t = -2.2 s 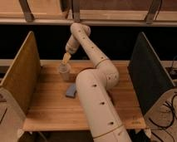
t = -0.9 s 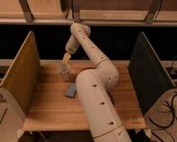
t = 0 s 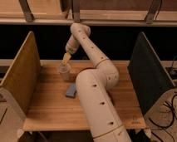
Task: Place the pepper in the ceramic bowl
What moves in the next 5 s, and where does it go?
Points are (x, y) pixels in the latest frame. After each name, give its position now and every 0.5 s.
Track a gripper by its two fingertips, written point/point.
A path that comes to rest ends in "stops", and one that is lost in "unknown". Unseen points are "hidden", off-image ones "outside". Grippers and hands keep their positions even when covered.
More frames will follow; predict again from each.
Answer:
robot's right gripper: (63, 66)/(66, 55) (64, 67)/(68, 57) (71, 70)/(75, 58) (75, 81)/(81, 68) (81, 86)/(91, 75) (80, 84)/(90, 74) (92, 83)/(104, 74) (90, 89)/(101, 78) (95, 96)/(106, 86) (100, 98)/(112, 90) (100, 100)/(111, 92)

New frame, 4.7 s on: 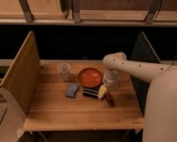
dark red pepper: (109, 98) (109, 98) (109, 98) (109, 98) (109, 98) (109, 98) (109, 98) (109, 98) (109, 98) (109, 99) (107, 95)
robot's right gripper: (100, 98)/(112, 89) (100, 102)/(112, 93) (100, 103)/(112, 95) (99, 105)/(110, 98) (100, 106)/(112, 98) (100, 97)/(111, 88) (100, 99)/(112, 89) (100, 100)/(112, 90) (100, 102)/(112, 93) (102, 102)/(111, 96) (106, 99)/(107, 98)

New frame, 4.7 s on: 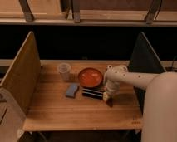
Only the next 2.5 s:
dark red pepper: (108, 99) (107, 92) (106, 85) (100, 78) (95, 75) (95, 75)
robot's right gripper: (104, 101)/(109, 97) (107, 97)/(108, 96) (107, 87)/(108, 87) (99, 79)/(100, 78) (93, 76)/(95, 74) (90, 80)/(98, 71)

